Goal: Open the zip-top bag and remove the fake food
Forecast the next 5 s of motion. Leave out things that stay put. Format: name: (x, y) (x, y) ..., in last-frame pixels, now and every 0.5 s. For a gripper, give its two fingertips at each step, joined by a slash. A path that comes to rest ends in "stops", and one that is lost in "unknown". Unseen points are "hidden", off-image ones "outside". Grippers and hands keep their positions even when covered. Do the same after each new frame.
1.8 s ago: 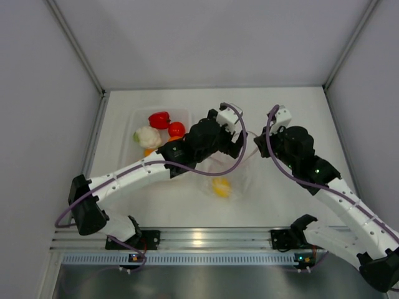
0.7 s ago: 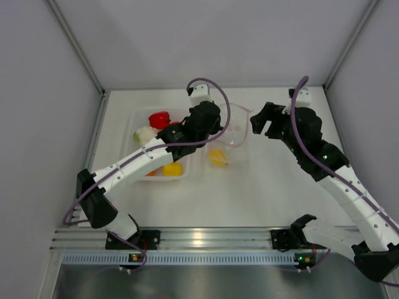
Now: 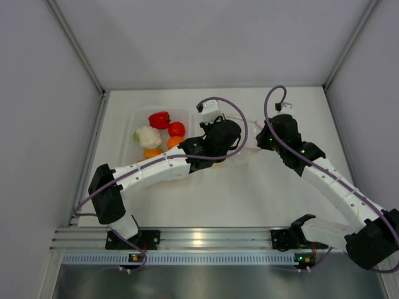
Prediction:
clear zip-top bag: (233, 142) (240, 141) (246, 139) (254, 149) (259, 158) (257, 164) (256, 168) (254, 170) (252, 170) (248, 169) (244, 165)
yellow fake lemon: (218, 158) (223, 155) (228, 154) (238, 162) (251, 173) (257, 177) (257, 177) (257, 178) (254, 179) (250, 181) (247, 176)
left gripper: (229, 137)/(229, 140) (233, 132)/(233, 135) (244, 130)/(244, 133) (254, 131)/(254, 134) (254, 133)/(252, 136) (243, 139)/(241, 142) (239, 143)/(237, 145) (236, 145)/(233, 147) (232, 145)/(229, 147) (227, 146)/(224, 148) (224, 143)/(222, 145)
right gripper: (257, 137)/(257, 140) (267, 132)/(269, 135) (269, 127)/(271, 130) (268, 131)/(272, 135) (257, 147)/(267, 152) (253, 161)/(268, 163) (251, 169)/(268, 169) (248, 173)/(267, 171) (244, 175)/(263, 172) (239, 178)/(259, 174) (235, 175)/(256, 169)

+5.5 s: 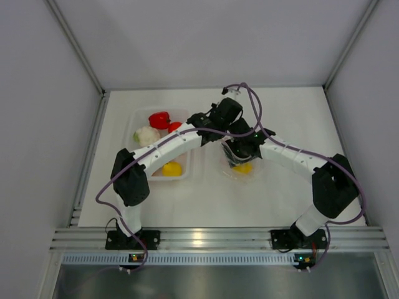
clear zip-top bag: (241, 158) (244, 167) (247, 172) (248, 163) (246, 156) (242, 153) (242, 150) (243, 148) (247, 149) (247, 152) (241, 153)
yellow fake lemon: (243, 166) (245, 177) (249, 182) (248, 168) (245, 158) (241, 154) (241, 152) (238, 154) (235, 154) (229, 151) (220, 143)
left gripper: (224, 136)/(222, 138) (225, 150)/(223, 152) (227, 157)/(224, 159) (229, 153)/(227, 155) (228, 150)/(226, 152) (225, 154)/(223, 156) (228, 163)/(226, 165) (227, 165)/(225, 168) (224, 164)/(223, 167) (222, 162)/(221, 165) (218, 158)/(217, 161)
right gripper: (231, 166)/(252, 161) (235, 179)/(256, 171) (239, 184)/(259, 178) (240, 176)/(255, 168) (239, 170)/(249, 160) (235, 163)/(244, 153) (235, 158)/(243, 149) (233, 162)/(240, 150) (230, 160)/(238, 158) (223, 151)/(233, 159) (215, 140)/(224, 150)

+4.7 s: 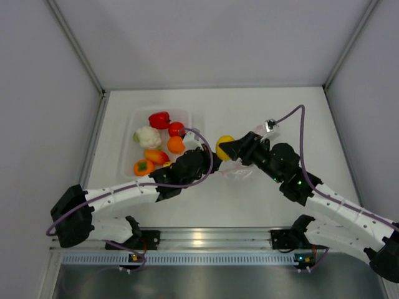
clear zip-top bag: (245, 153) (237, 152) (230, 145) (222, 134) (218, 130) (217, 129) (220, 138) (224, 162) (223, 175) (222, 176) (227, 142)
yellow fake lemon: (225, 148) (215, 140) (206, 136) (197, 139) (199, 155) (206, 164) (220, 150) (212, 112) (177, 118) (166, 146) (166, 153)
left gripper: (221, 161)/(219, 164) (216, 156)/(215, 158) (205, 153)/(206, 157) (195, 155)/(197, 158) (188, 142)/(190, 144) (193, 135)/(194, 138) (197, 139)/(198, 141) (199, 159)/(200, 161) (196, 169)/(197, 172) (193, 170)/(194, 173) (204, 147)/(205, 149)
right gripper: (219, 146)/(229, 154) (211, 135)/(220, 145) (204, 131)/(212, 142) (194, 133)/(202, 144) (197, 150)/(204, 158) (203, 164)/(210, 163) (215, 152)/(224, 146) (205, 112)/(217, 109) (173, 122)/(183, 118) (168, 131)/(182, 129) (247, 127)/(264, 131)

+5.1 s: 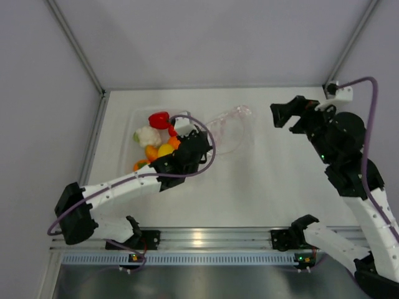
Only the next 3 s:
clear zip-top bag: (229, 130) (243, 117) (248, 112) (231, 124) stops
left gripper: (208, 138)/(209, 141) (222, 113)/(238, 115) (210, 96)/(247, 96) (154, 109)/(195, 104) (108, 142)/(149, 133) (83, 155)/(122, 137) (76, 166)/(115, 148)
right gripper: (276, 125)/(293, 131) (291, 153)/(306, 160) (292, 166)/(307, 173) (292, 168)/(307, 174) (292, 172)/(305, 177) (290, 174)/(303, 179) (288, 173)/(301, 178)

